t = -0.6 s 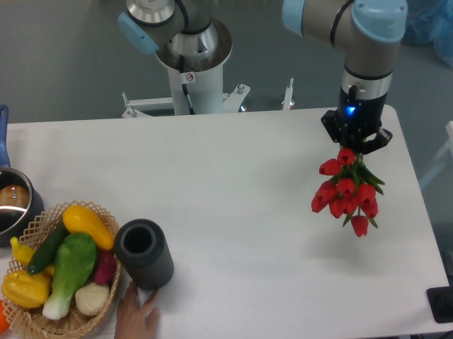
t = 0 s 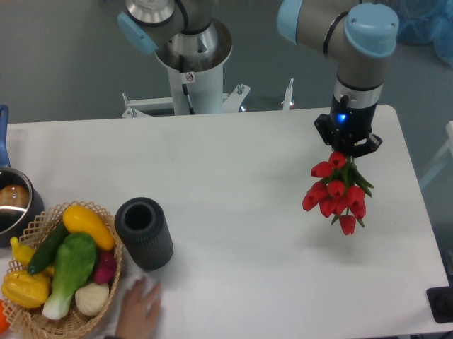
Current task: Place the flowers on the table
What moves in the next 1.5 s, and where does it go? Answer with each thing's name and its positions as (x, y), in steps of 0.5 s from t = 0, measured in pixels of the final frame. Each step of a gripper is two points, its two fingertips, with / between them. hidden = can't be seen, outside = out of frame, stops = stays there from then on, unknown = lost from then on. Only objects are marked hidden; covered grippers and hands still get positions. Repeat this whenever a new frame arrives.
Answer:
red tulip bouquet: (338, 189) (329, 216) (319, 238) (311, 249)
robot gripper: (343, 155)/(351, 158) (333, 183)/(342, 185) (320, 200)/(340, 207) (311, 202)/(343, 216)

